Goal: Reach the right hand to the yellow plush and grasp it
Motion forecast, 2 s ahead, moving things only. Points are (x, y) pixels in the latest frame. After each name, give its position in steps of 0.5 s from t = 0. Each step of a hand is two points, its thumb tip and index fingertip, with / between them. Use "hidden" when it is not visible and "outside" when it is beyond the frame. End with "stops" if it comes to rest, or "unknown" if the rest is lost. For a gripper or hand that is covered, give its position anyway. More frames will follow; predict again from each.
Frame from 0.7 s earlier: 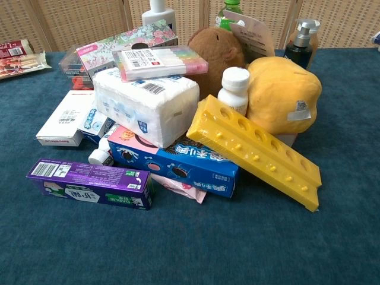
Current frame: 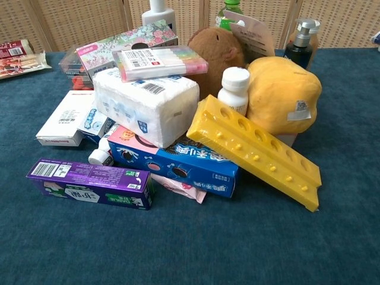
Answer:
yellow plush toy: (283, 96) (283, 96) (283, 97) (291, 98) (319, 77)
yellow test tube rack: (255, 150) (255, 150) (255, 151) (254, 155) (255, 159)
five-fingered robot hand: outside outside (276, 128)/(263, 54) (275, 107)/(275, 60) (301, 79)/(312, 39)

